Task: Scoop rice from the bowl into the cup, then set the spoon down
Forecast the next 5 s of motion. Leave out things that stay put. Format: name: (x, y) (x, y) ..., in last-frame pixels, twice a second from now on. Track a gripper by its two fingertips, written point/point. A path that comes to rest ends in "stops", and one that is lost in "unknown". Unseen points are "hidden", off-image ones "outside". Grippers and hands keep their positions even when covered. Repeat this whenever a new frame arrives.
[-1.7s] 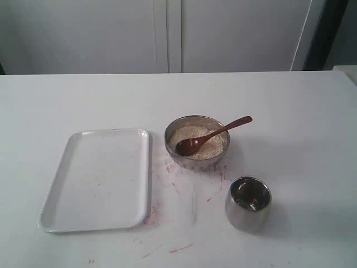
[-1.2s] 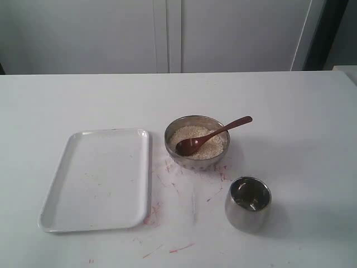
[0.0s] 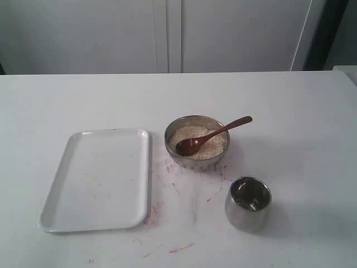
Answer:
robot's right gripper: outside outside outside outside outside outside outside (263, 6)/(263, 6) (246, 71)/(246, 71) (226, 99)/(226, 99) (237, 108)/(237, 108)

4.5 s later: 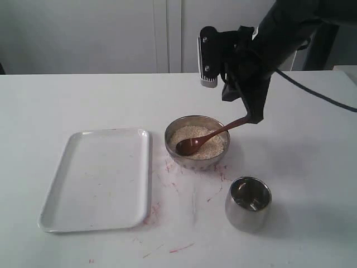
brown wooden spoon: (211, 136) (211, 136) (211, 136) (211, 136) (211, 136) (211, 136) (211, 136) (211, 136) (211, 136) (212, 129) (213, 120)
robot's right gripper: (226, 99)/(226, 99) (237, 108)/(237, 108) (237, 115)/(237, 115) (235, 124)/(231, 105) (237, 131)/(231, 110) (239, 133)/(232, 115) (237, 135)/(230, 117) (236, 136)/(230, 118) (235, 135)/(230, 122) (234, 132)/(231, 124) (235, 129)/(233, 122)

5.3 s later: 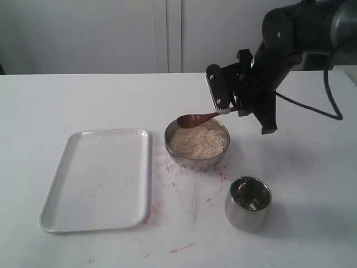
brown wooden spoon: (213, 115) (222, 108) (227, 106) (224, 113) (222, 119) (222, 125) (223, 132) (222, 134) (222, 137) (223, 136) (223, 131)
robot's right gripper: (243, 116)/(240, 108) (271, 112)/(268, 103) (259, 98)/(256, 89) (250, 108)/(247, 99) (249, 113)/(246, 105) (248, 122)/(245, 114) (247, 130)/(244, 121) (242, 136)/(240, 127) (246, 144)/(246, 135) (243, 146)/(244, 137) (245, 141)/(248, 132)

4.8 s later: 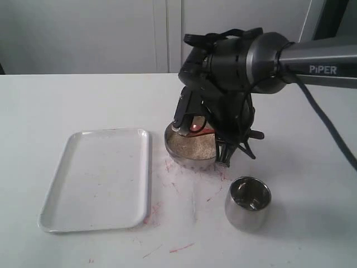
brown wooden spoon: (222, 131) (225, 132) (258, 147) (291, 162) (303, 170) (302, 173) (301, 175) (298, 177) (295, 180) (293, 184) (293, 191)
robot's right gripper: (242, 141)/(245, 132) (250, 142)/(253, 134) (272, 154)/(274, 144) (345, 178)/(348, 166) outside outside outside/(356, 157) (349, 164)/(345, 151) (346, 158)/(341, 146) (342, 147)/(335, 136) (332, 149)/(323, 139)

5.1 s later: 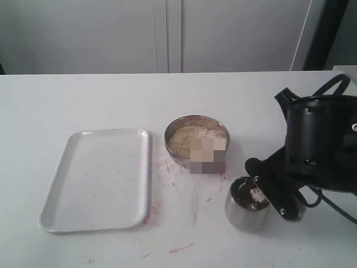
brown wooden spoon: (293, 193) (292, 191) (292, 184) (292, 187) (292, 189) (291, 188) (290, 187) (288, 187) (286, 190) stops
robot's right gripper: (332, 149)/(323, 139) (325, 140)/(315, 130) (328, 135)/(319, 125) (328, 137)/(319, 127) (328, 138)/(319, 128) (329, 145)/(319, 135) (328, 138)/(320, 128) (324, 145)/(316, 135) (324, 140)/(316, 130) (325, 150)/(317, 139) (326, 151)/(317, 140)

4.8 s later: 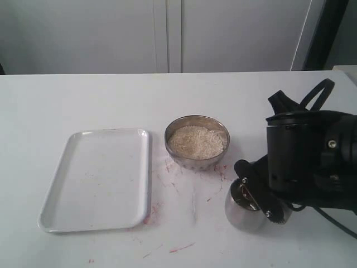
brown wooden spoon: (286, 192) (285, 190) (285, 160) (271, 119) (248, 82) (224, 45) (167, 27) (114, 37) (78, 58) (59, 88) (66, 133)
robot's right gripper: (325, 151)/(317, 141) (326, 151)/(318, 141) (330, 138)/(323, 127) (307, 100)/(316, 87) (229, 83)/(242, 77) (197, 21)/(208, 33) (150, 22)/(162, 35) (76, 45)/(95, 50) (59, 84)/(76, 84) (63, 134)/(78, 132) (69, 166)/(82, 165)

